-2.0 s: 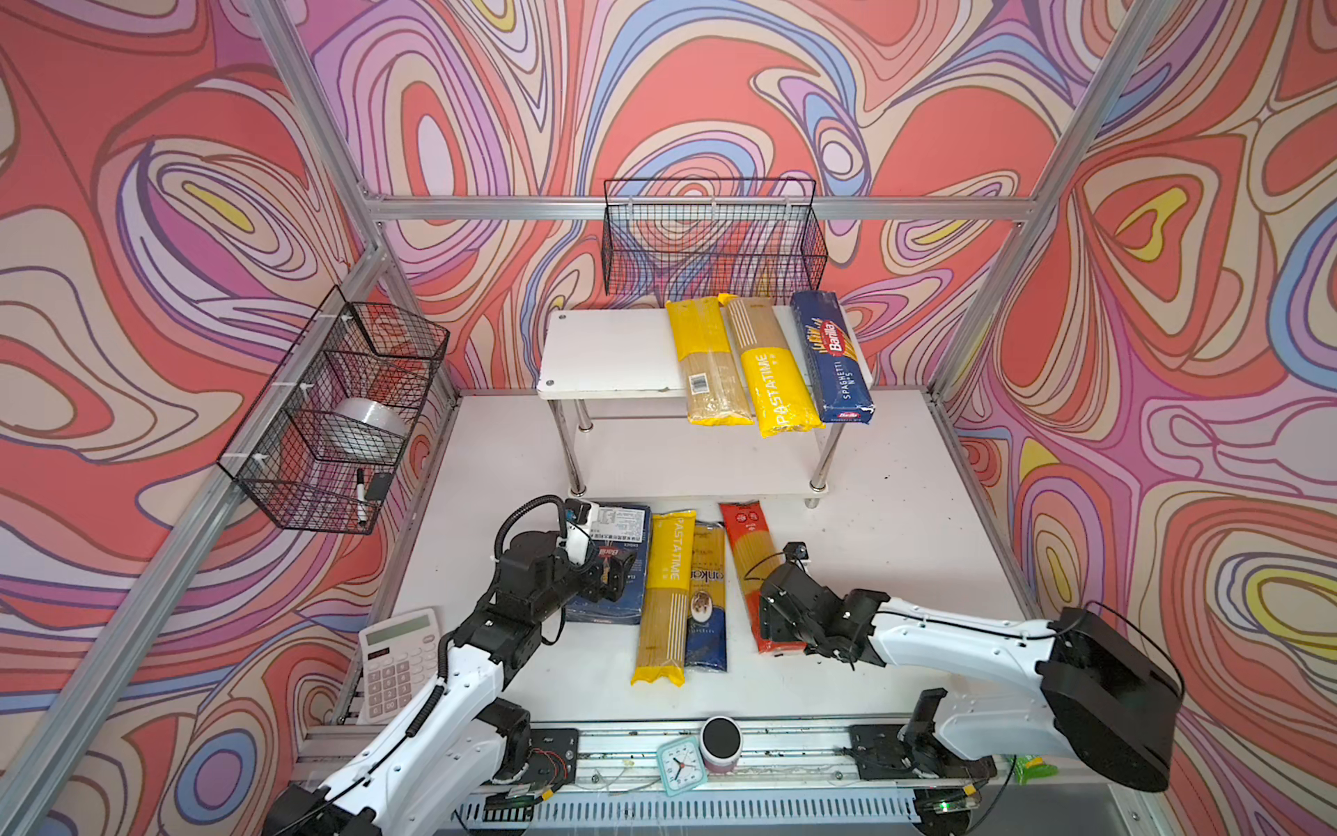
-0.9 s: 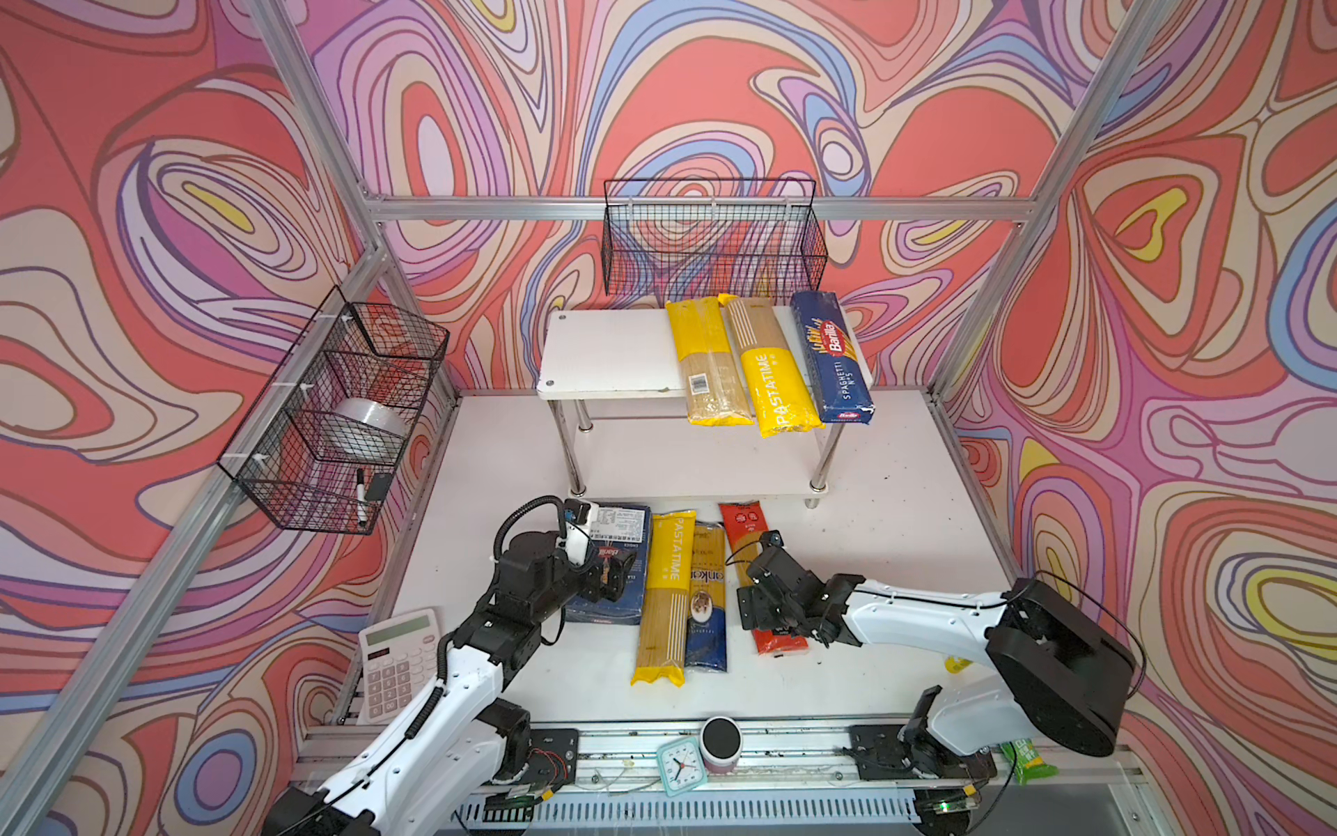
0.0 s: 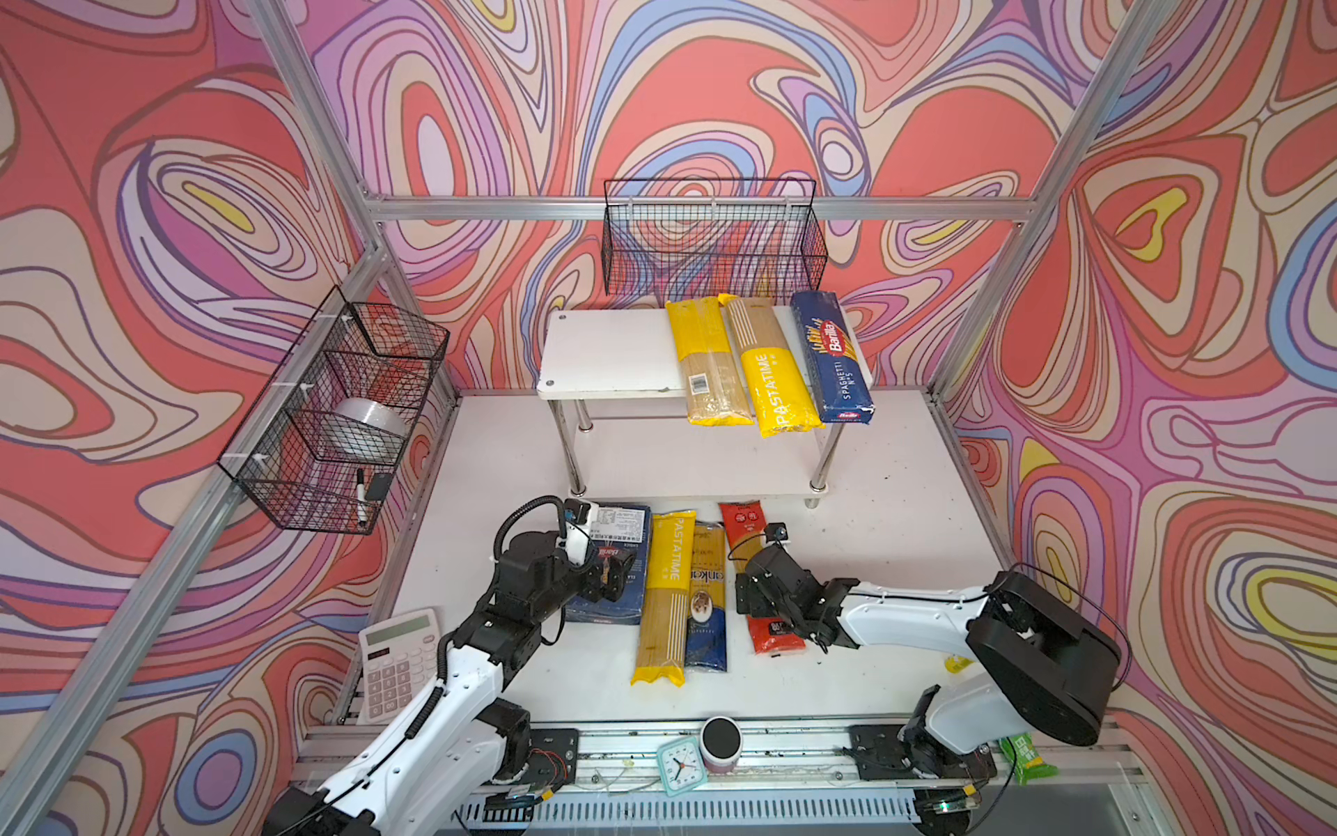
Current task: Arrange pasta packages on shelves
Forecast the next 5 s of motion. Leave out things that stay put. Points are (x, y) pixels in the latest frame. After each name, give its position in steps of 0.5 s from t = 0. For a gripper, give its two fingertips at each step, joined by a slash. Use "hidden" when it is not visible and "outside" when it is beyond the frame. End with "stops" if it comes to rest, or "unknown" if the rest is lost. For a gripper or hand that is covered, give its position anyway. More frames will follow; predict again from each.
red spaghetti bag: (760, 577) (760, 577) (760, 577) (761, 587) (768, 594) (780, 601) (781, 599) (770, 594) (758, 591) (717, 589) (685, 566)
robot's right gripper: (737, 586)/(780, 582) (744, 584)/(779, 583) (747, 585)/(775, 585) (757, 600)/(772, 601) (760, 600)/(772, 600) (779, 607)/(790, 607) (784, 611)/(793, 610) (767, 595)/(776, 594) (755, 596)/(764, 594) (714, 596)/(723, 592) (690, 573)/(699, 568)

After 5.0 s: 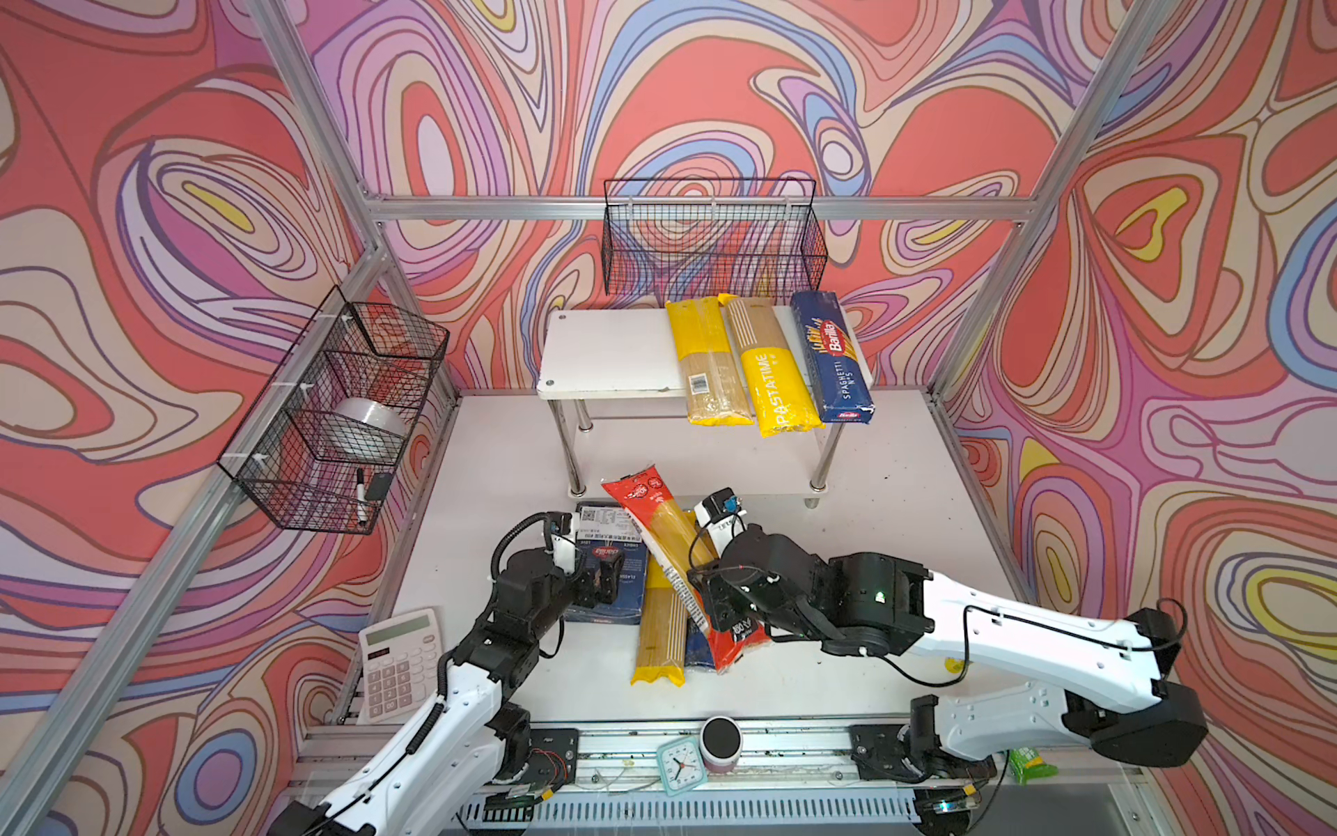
red spaghetti bag: (685, 566) (657, 532) (643, 466) (644, 426) (647, 395) (643, 384) (648, 366) stops
robot's left gripper: (574, 545)/(623, 555) (593, 553)/(638, 566) stops
robot's right gripper: (690, 573)/(699, 568) (664, 541)/(674, 536) (646, 471)/(658, 466) (659, 427)/(670, 424) (654, 402)/(665, 400) (646, 391)/(657, 388) (650, 375)/(661, 373) (649, 362)/(660, 361) (647, 340)/(672, 339) (644, 357)/(668, 354) (648, 470)/(667, 458)

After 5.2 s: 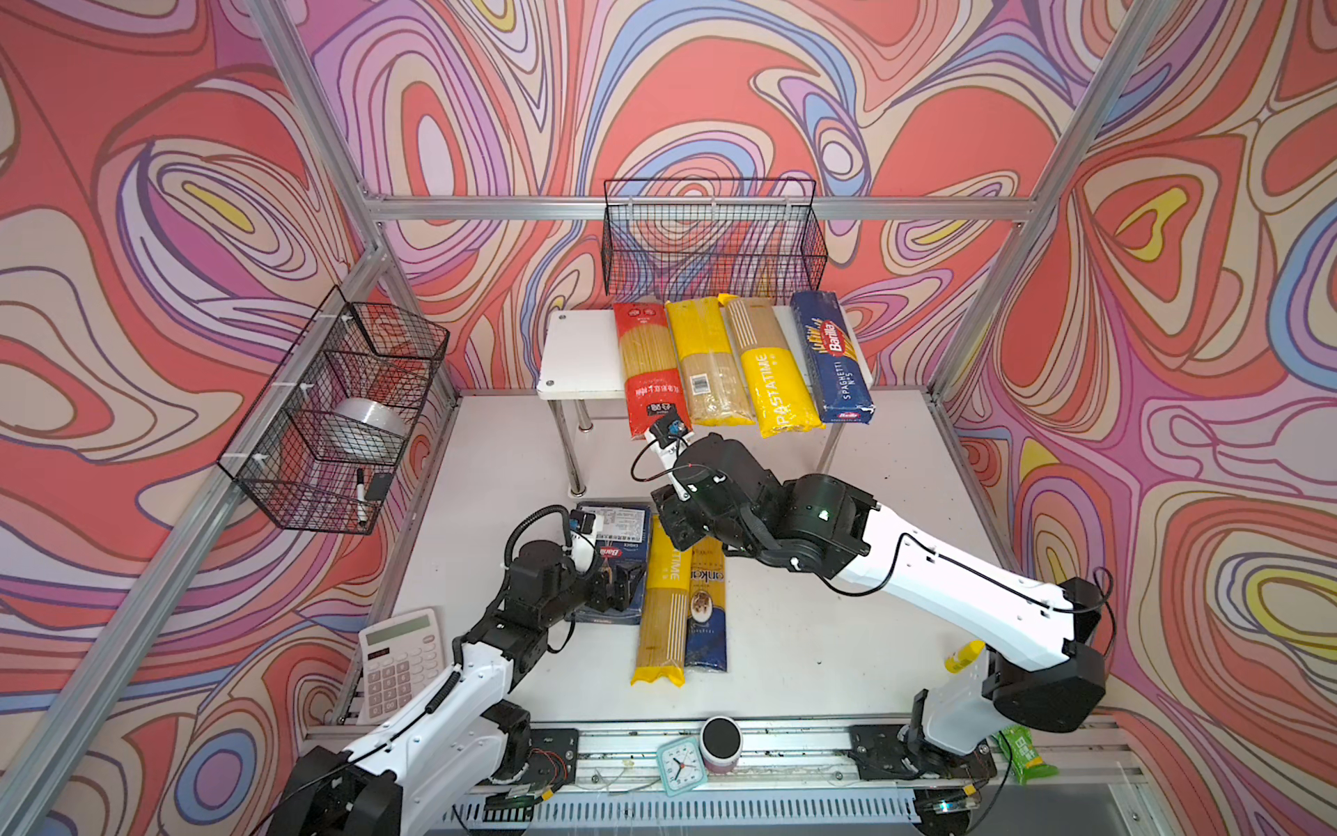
robot's left gripper: (601, 551)/(644, 566) (601, 551)/(644, 566) (601, 552)/(644, 567) (601, 552)/(644, 568) (599, 552)/(642, 568) (574, 543)/(624, 559) stops
robot's right gripper: (655, 494)/(671, 483) (633, 459)/(648, 451) (634, 436)/(649, 428) (608, 445)/(627, 434) (665, 558)/(687, 540) (718, 598)/(744, 588) (725, 610)/(756, 601) (719, 610)/(753, 602) (700, 619)/(738, 609) (698, 612)/(735, 605) (719, 610)/(756, 608)

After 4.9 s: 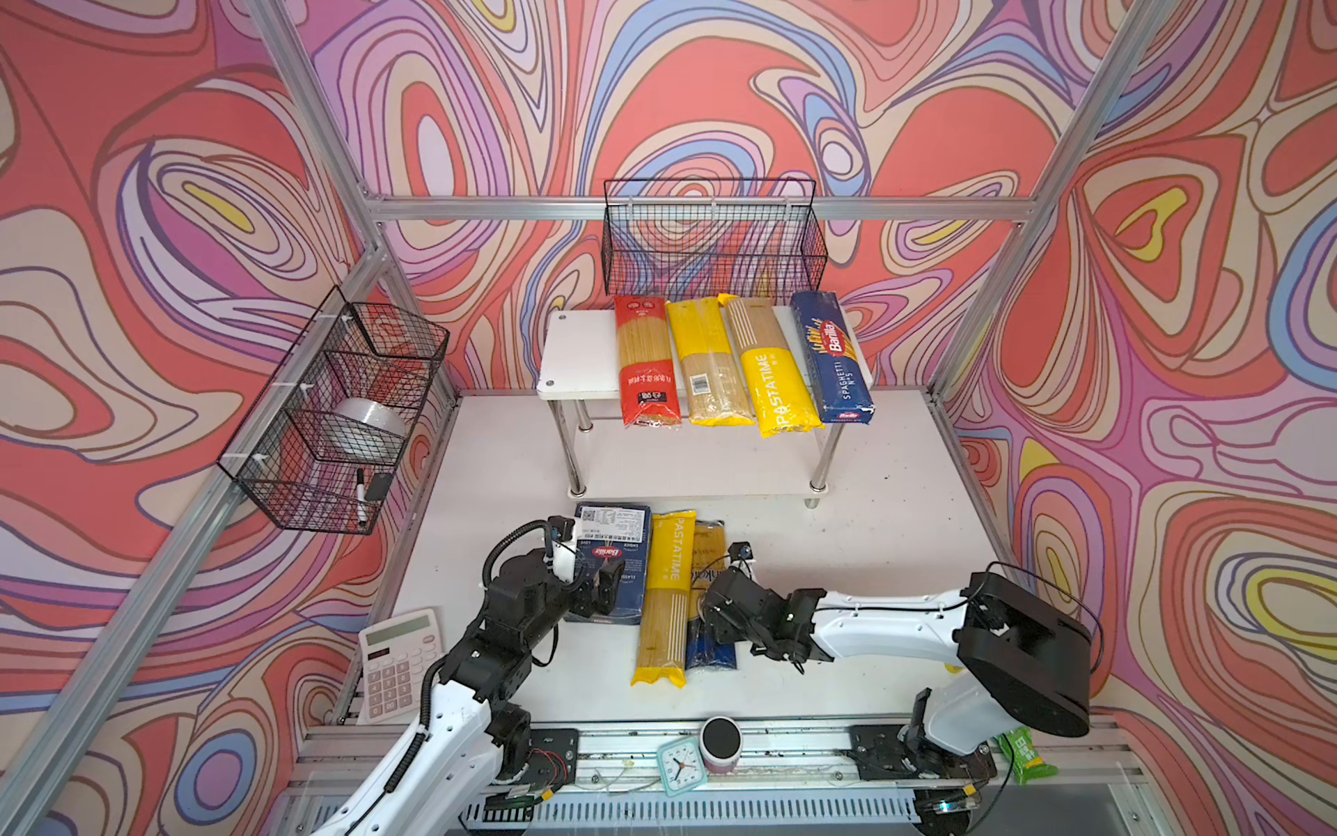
navy and gold spaghetti bag: (710, 596) (729, 591) (729, 591) (729, 591) (729, 591) (729, 591) (729, 591) (730, 591) (744, 596) (764, 600) (779, 601)
robot's right gripper: (706, 611)/(743, 607) (755, 608)/(794, 607) (744, 619)/(790, 610) (732, 620)/(780, 606) (726, 624)/(773, 610) (720, 626)/(766, 612) (715, 620)/(760, 607) (717, 610)/(749, 603) (737, 614)/(755, 611) (767, 616)/(780, 615) (785, 613)/(795, 612)

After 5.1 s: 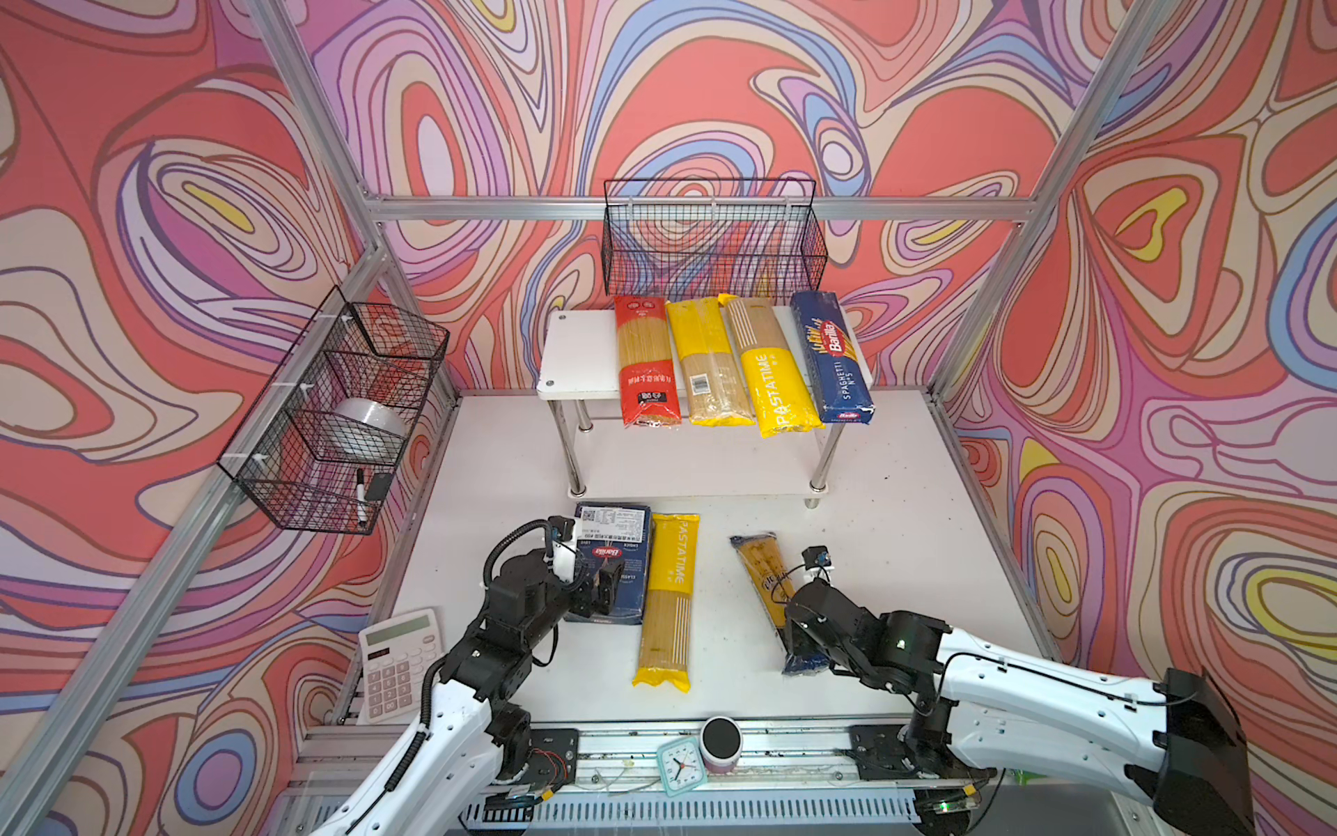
navy and gold spaghetti bag: (781, 602) (770, 606) (769, 606) (769, 606) (770, 606) (778, 607) (786, 608) (788, 590) (785, 560) (779, 536) (779, 519)
robot's right gripper: (787, 610)/(796, 609) (776, 595)/(781, 594) (751, 615)/(801, 603) (752, 633)/(799, 620) (741, 613)/(787, 604) (751, 610)/(777, 607) (775, 618)/(787, 617) (778, 589)/(790, 587) (772, 554)/(784, 552) (771, 542)/(782, 540) (770, 524)/(781, 523)

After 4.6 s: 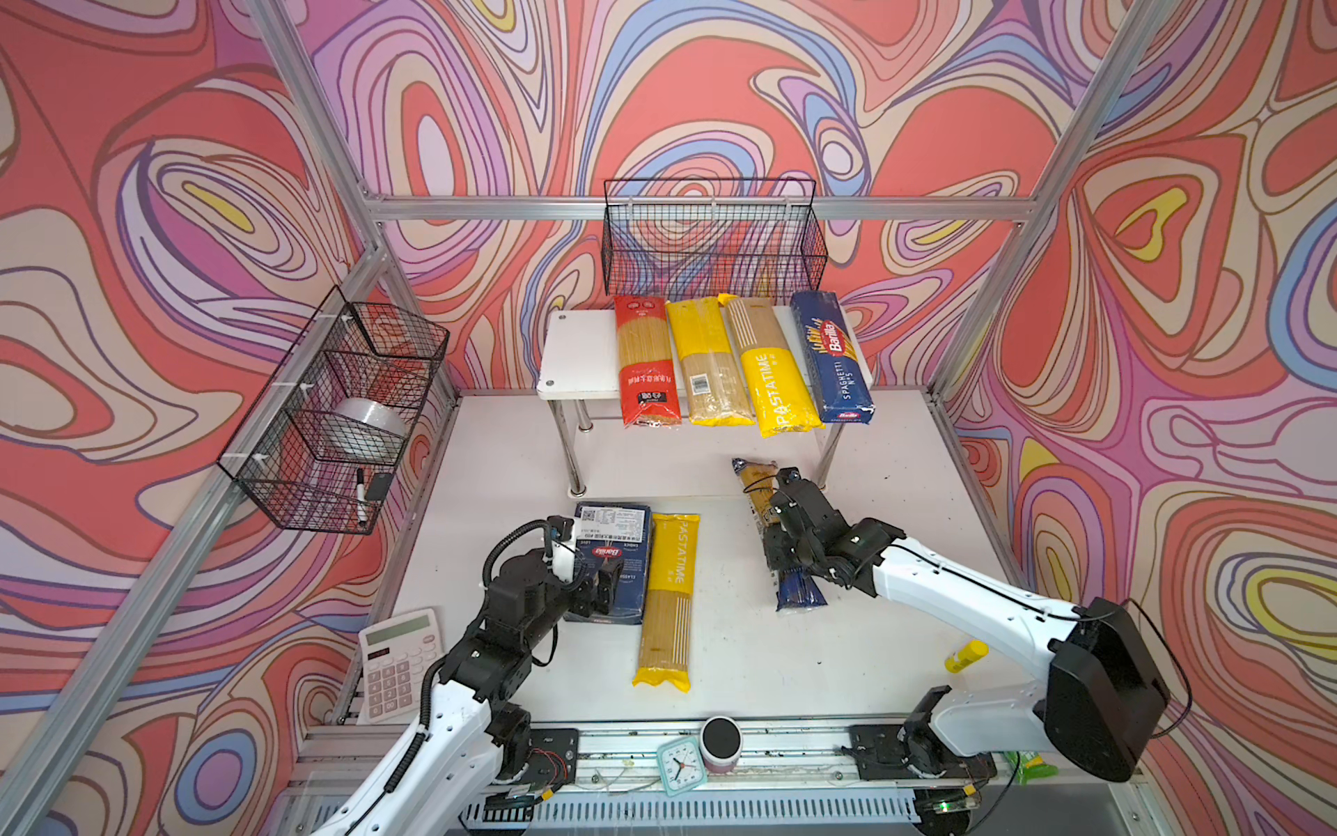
navy and gold spaghetti bag: (777, 533) (779, 516) (779, 489) (781, 471) (781, 465) (780, 465) (779, 466) (779, 466) (778, 463) (776, 456) (775, 447)
robot's right gripper: (770, 537)/(781, 535) (771, 520)/(782, 519) (774, 495)/(785, 495) (776, 481)/(786, 481) (773, 470)/(788, 471) (776, 477)/(805, 479) (796, 523)/(829, 527) (788, 569)/(819, 573) (765, 559)/(792, 563) (751, 537)/(777, 542) (747, 518)/(777, 524)

